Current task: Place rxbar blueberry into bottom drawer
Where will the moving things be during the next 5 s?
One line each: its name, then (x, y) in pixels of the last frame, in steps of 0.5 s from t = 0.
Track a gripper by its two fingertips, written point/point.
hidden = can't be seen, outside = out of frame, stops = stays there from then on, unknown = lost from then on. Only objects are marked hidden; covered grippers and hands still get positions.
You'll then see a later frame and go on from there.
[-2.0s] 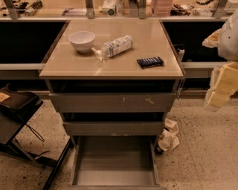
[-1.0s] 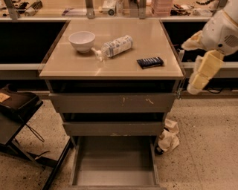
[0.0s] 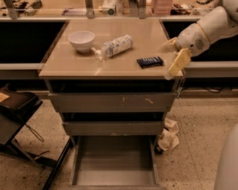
dark blue rxbar blueberry bar: (150, 63) (150, 63) (150, 63) (150, 63) (150, 63) (150, 63) (150, 63) (149, 63) (149, 63) (148, 64) (161, 56)
robot gripper with yellow fingers: (159, 50)/(167, 78) (160, 50)/(167, 75) (157, 48)/(164, 73) (156, 41)/(156, 71) (155, 42)/(153, 71) (153, 48)/(152, 72) (154, 50)/(153, 73) (150, 53)/(149, 71) (148, 56)/(147, 69) (148, 57)/(147, 67) (161, 48)/(159, 60)

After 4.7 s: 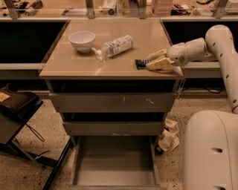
dark blue rxbar blueberry bar: (148, 64) (168, 51) (188, 39) (188, 43) (184, 52) (179, 72) (174, 92) (173, 110) (155, 129) (132, 154) (114, 174)
robot gripper with yellow fingers: (147, 58)/(147, 66) (168, 44)/(165, 56) (188, 29)/(184, 46) (188, 32)/(183, 51) (184, 41)/(179, 60) (180, 62)/(173, 80) (176, 84)/(166, 100) (175, 104)/(165, 118) (157, 122)/(148, 136) (133, 147)/(126, 162) (116, 166)/(109, 182)

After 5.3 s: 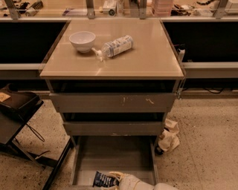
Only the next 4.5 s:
dark blue rxbar blueberry bar: (106, 181) (110, 166) (113, 150) (113, 149) (113, 152) (117, 156) (120, 159) (120, 160) stops
robot gripper with yellow fingers: (110, 173)/(102, 189) (112, 159)/(106, 172) (115, 144)/(109, 155) (114, 143)/(108, 154) (115, 147)/(109, 157) (119, 150)/(113, 160) (124, 154)/(117, 163) (124, 154)/(117, 163) (125, 152)/(117, 163) (126, 151)/(117, 163)

